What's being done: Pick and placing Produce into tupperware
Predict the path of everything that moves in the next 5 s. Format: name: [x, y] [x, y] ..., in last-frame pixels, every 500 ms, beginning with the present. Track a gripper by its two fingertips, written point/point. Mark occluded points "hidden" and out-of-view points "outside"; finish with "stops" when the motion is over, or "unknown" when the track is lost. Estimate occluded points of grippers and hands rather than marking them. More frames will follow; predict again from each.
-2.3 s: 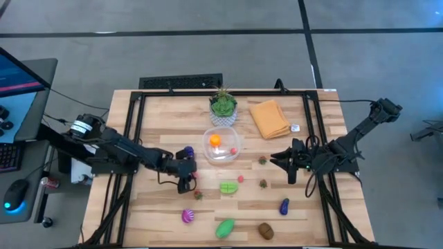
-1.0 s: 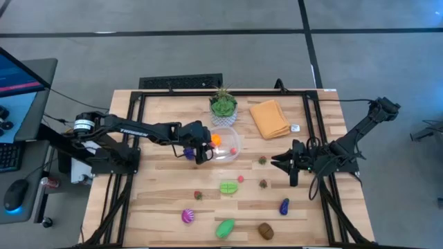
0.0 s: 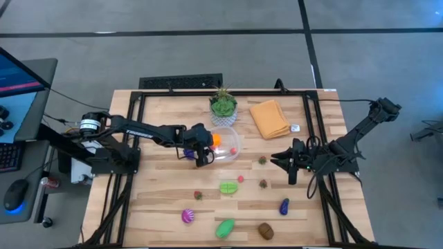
robot's left gripper: [212, 145]/[213, 150] [217, 144]/[218, 152] [209, 147]/[209, 156] [191, 142]/[193, 152] [187, 144]/[190, 153] stops
robot's right gripper: [270, 160]/[272, 155] [270, 162]/[271, 157] [272, 162]/[274, 157] [268, 162]/[272, 152] [267, 165]/[269, 153] [269, 166]/[269, 155] [266, 167]/[267, 156] [260, 167]/[261, 156] stops

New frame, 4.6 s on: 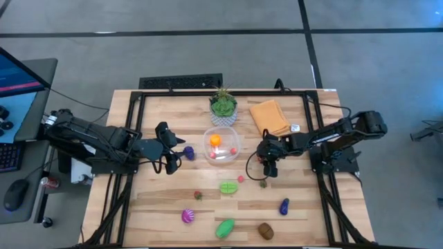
toy strawberry: [262, 160] [262, 160] [262, 160] [262, 160] [260, 159] [255, 157] [247, 150] [239, 138] [232, 133] [228, 136] [228, 136]
robot's right gripper: [261, 163]/[261, 156] [261, 164]/[261, 156] [261, 164]/[261, 156] [261, 164]/[261, 157] [259, 164]/[259, 157] [254, 161]/[254, 154] [245, 154]/[245, 146] [237, 140]/[238, 133] [230, 138]/[231, 131] [226, 141]/[228, 134] [225, 140]/[228, 133]

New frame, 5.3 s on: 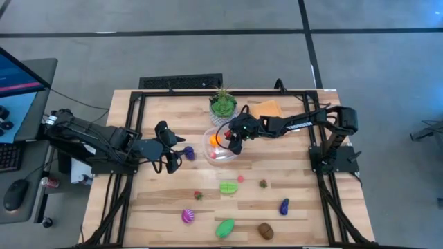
robot's right gripper: [226, 139]/[228, 132] [226, 138]/[228, 132] [225, 141]/[228, 135] [225, 143]/[228, 136] [230, 141]/[232, 133] [246, 142]/[248, 133] [255, 152]/[256, 143] [265, 163]/[266, 156] [272, 179]/[273, 171] [274, 182]/[272, 173] [272, 182]/[268, 173]

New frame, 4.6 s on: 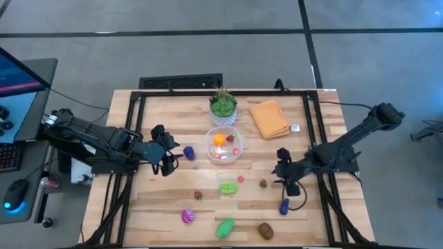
toy strawberry: [263, 183] [263, 183] [263, 183] [263, 183] [263, 183] [263, 183] [263, 183] [264, 183] [263, 179] [255, 162] [245, 145]
robot's right gripper: [274, 182]/[272, 173] [272, 183]/[268, 174] [269, 184]/[265, 174] [269, 185]/[264, 175] [265, 186]/[259, 177] [265, 189]/[260, 180] [265, 188]/[261, 181] [265, 188]/[262, 181] [262, 185]/[261, 177] [255, 166]/[255, 159] [245, 149]/[246, 141]

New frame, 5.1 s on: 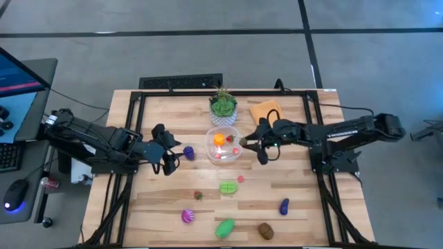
toy strawberry: [243, 142] [233, 140] [232, 142] [227, 149] [222, 149] stops
robot's left gripper: [182, 144]/[185, 153] [182, 143]/[185, 152] [182, 142]/[185, 151] [182, 141]/[185, 151] [182, 141]/[186, 150] [182, 141]/[186, 150] [182, 141]/[186, 150] [183, 162]/[184, 172] [191, 189]/[187, 198] [198, 188]/[195, 197] [199, 185]/[195, 194]
robot's right gripper: [242, 146]/[243, 139] [232, 145]/[234, 138] [231, 147]/[233, 140] [231, 148]/[233, 140] [231, 148]/[233, 140] [233, 149]/[235, 141] [254, 168]/[254, 159] [261, 180]/[260, 171] [260, 178]/[260, 168] [262, 181]/[262, 172] [263, 183]/[262, 174]

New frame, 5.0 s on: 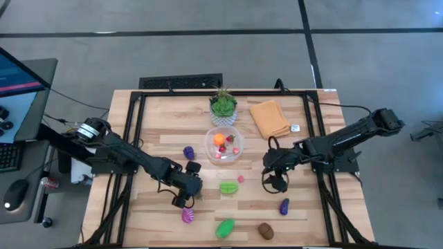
robot's left gripper: [199, 185]/[195, 194] [199, 185]/[196, 194] [200, 188]/[196, 196] [202, 188]/[198, 197] [201, 191]/[197, 199] [202, 192]/[199, 199] [203, 190]/[200, 197] [206, 184]/[205, 190] [204, 171]/[202, 178] [196, 171]/[194, 177] [209, 147]/[209, 153]
robot's right gripper: [263, 183]/[262, 174] [273, 164]/[273, 156] [279, 159]/[280, 152] stops

